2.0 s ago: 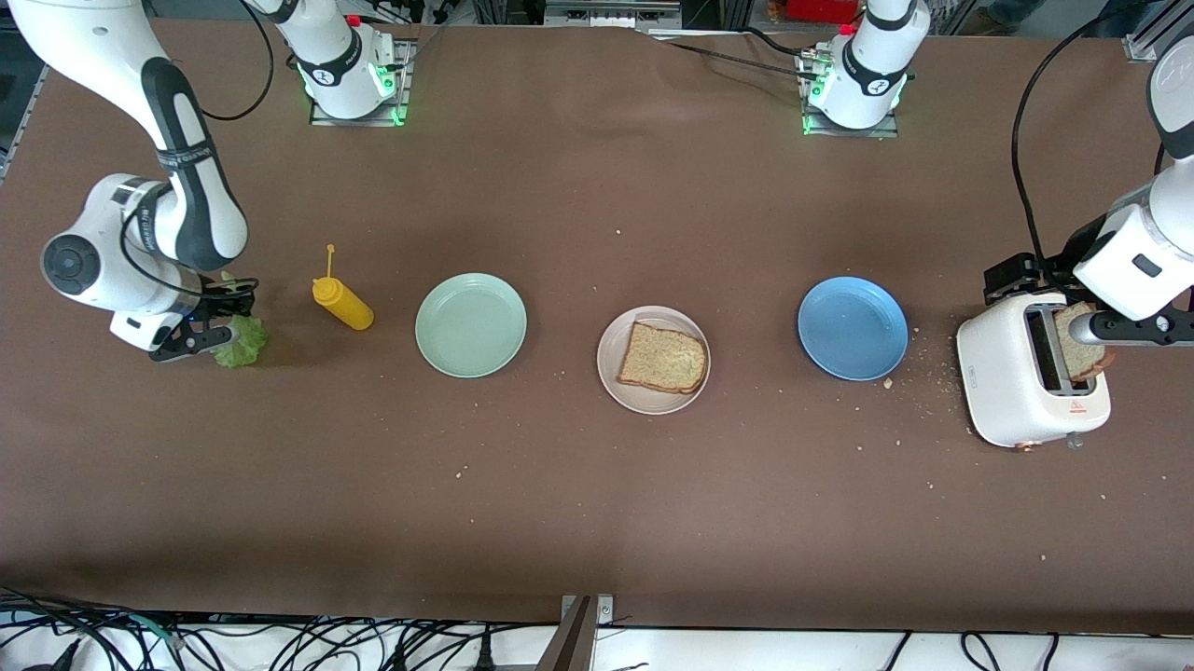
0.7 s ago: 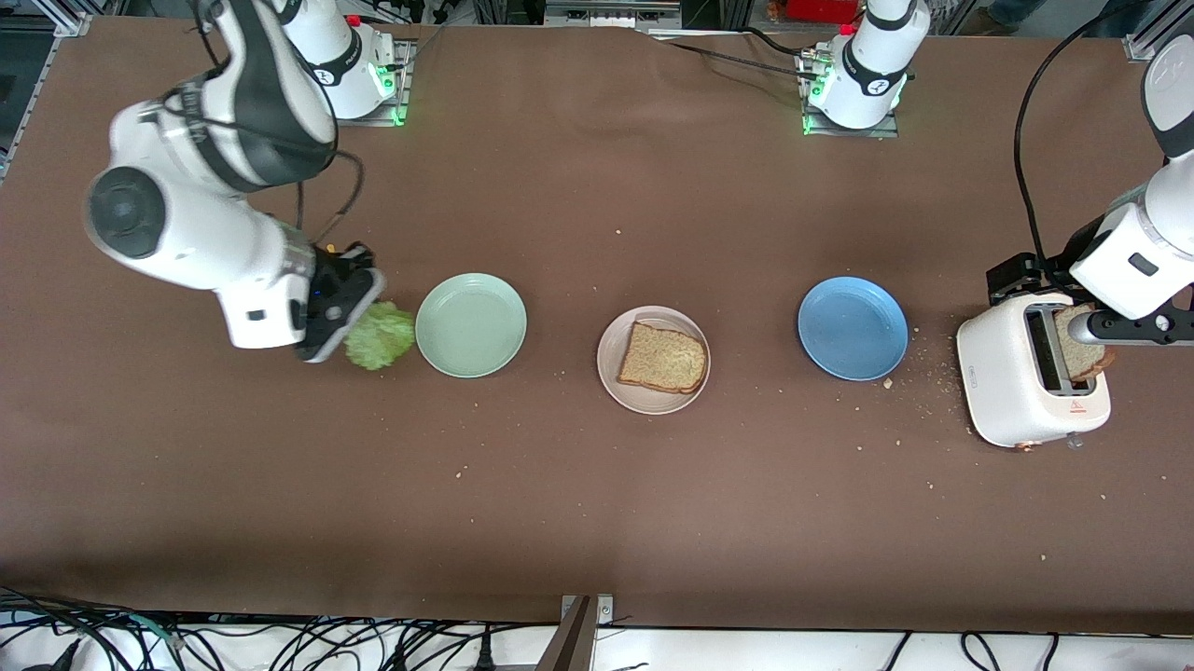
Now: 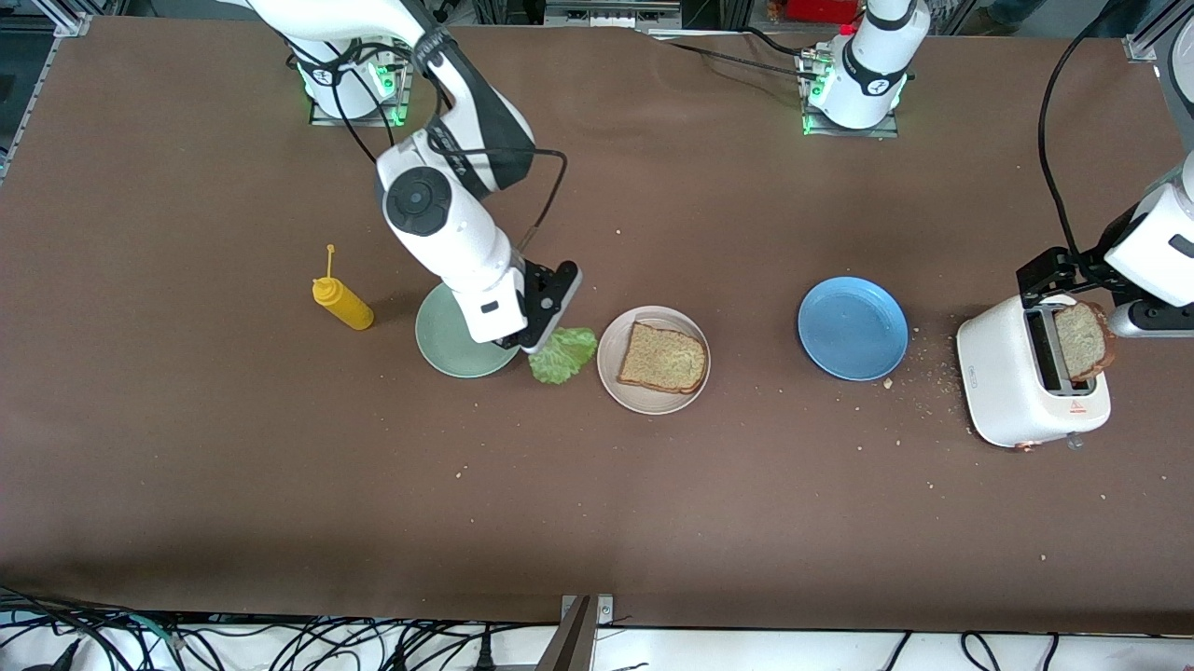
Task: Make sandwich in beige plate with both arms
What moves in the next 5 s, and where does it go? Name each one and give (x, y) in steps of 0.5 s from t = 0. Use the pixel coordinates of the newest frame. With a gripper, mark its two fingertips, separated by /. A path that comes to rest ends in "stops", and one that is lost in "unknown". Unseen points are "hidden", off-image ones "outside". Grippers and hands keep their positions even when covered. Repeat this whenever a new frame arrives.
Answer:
green lettuce leaf: (562, 354) (621, 372) (659, 375) stops
robot's left gripper: (1025, 300)/(1110, 299) (1018, 305)/(1102, 304) (991, 320)/(1068, 321) (1004, 313)/(1086, 313) (1002, 314)/(1082, 314) (1000, 322)/(1077, 321) (1080, 341)/(1154, 340) (1097, 338)/(1165, 334) (1074, 343)/(1135, 340) (1068, 341)/(1098, 339) (1109, 336)/(1115, 336)
robot's right gripper: (539, 330)/(541, 327) (609, 354)/(611, 351) (652, 360)/(654, 357) (652, 369)/(663, 353) (640, 377)/(668, 338) (564, 378)/(601, 336) (378, 337)/(432, 297) (274, 334)/(336, 303) (216, 319)/(283, 307) (140, 224)/(215, 213) (127, 240)/(201, 235)

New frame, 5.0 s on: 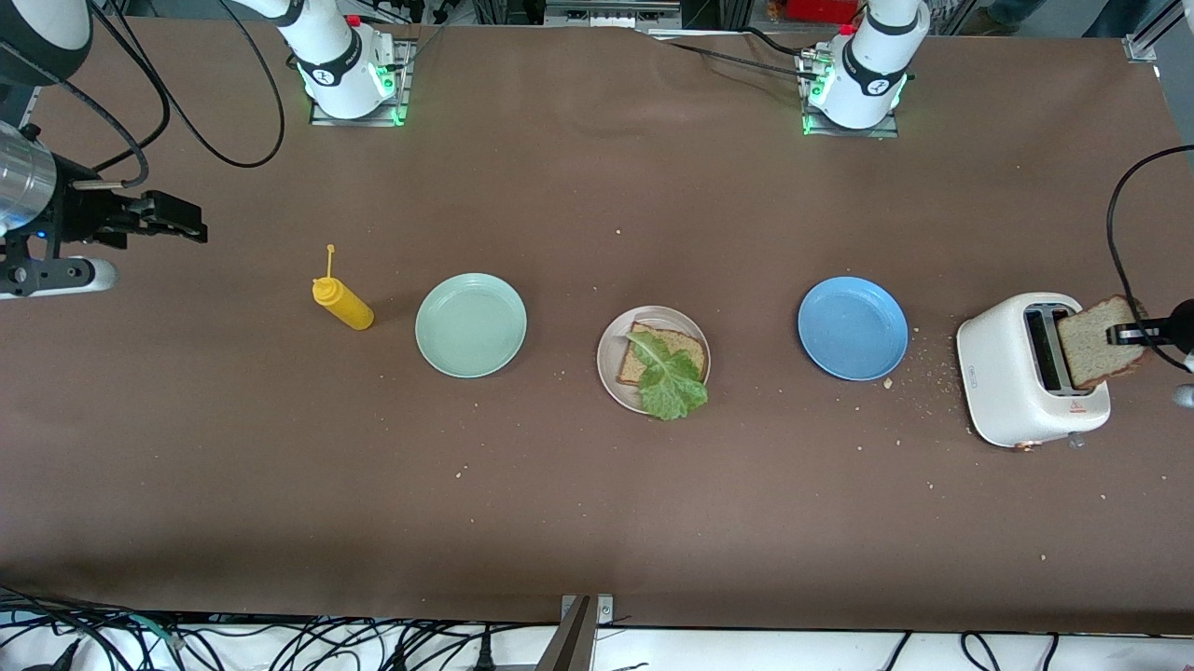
slice of bread: (1099, 341) (1095, 350) (921, 370) (799, 385) (730, 397) (698, 397) (676, 383) (665, 364) (664, 360) (671, 364) (674, 365)
robot's left gripper: (1111, 336)/(1117, 335) (1118, 336)/(1124, 336) (939, 359)/(941, 359) (795, 380)/(796, 380) (737, 389)/(739, 389) (703, 391)/(705, 391) (679, 376)/(681, 377) (673, 357)/(675, 358) (669, 352)/(674, 354) (675, 367)/(695, 371) (681, 377)/(707, 379)
robot's right gripper: (126, 239)/(200, 233) (104, 194)/(179, 191) (155, 211)/(227, 210) (167, 211)/(246, 212) (220, 200)/(301, 201) (196, 208)/(278, 213) (207, 221)/(283, 223) (199, 205)/(276, 204) (153, 235)/(229, 241) (82, 257)/(151, 274) (109, 280)/(176, 293)

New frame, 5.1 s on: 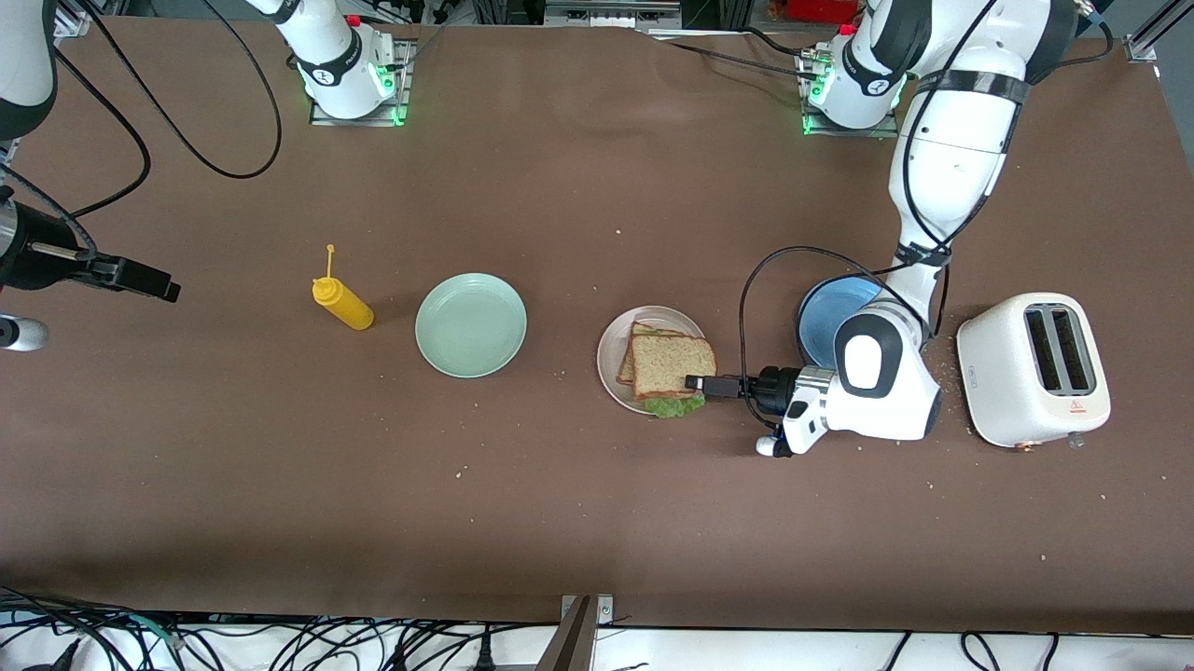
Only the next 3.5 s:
robot's left gripper: (685, 380)/(710, 382) (715, 389)/(747, 388) (782, 404)/(824, 399) (890, 399)/(945, 396) (932, 367)/(992, 363) (969, 318)/(1032, 313) (1002, 251)/(1071, 248) (1021, 201)/(1096, 200)
robot's right gripper: (106, 281)/(173, 294) (139, 295)/(202, 306) (119, 275)/(182, 286) (88, 289)/(161, 300) (84, 302)/(154, 312) (95, 288)/(165, 298) (66, 273)/(138, 284) (57, 263)/(129, 275)

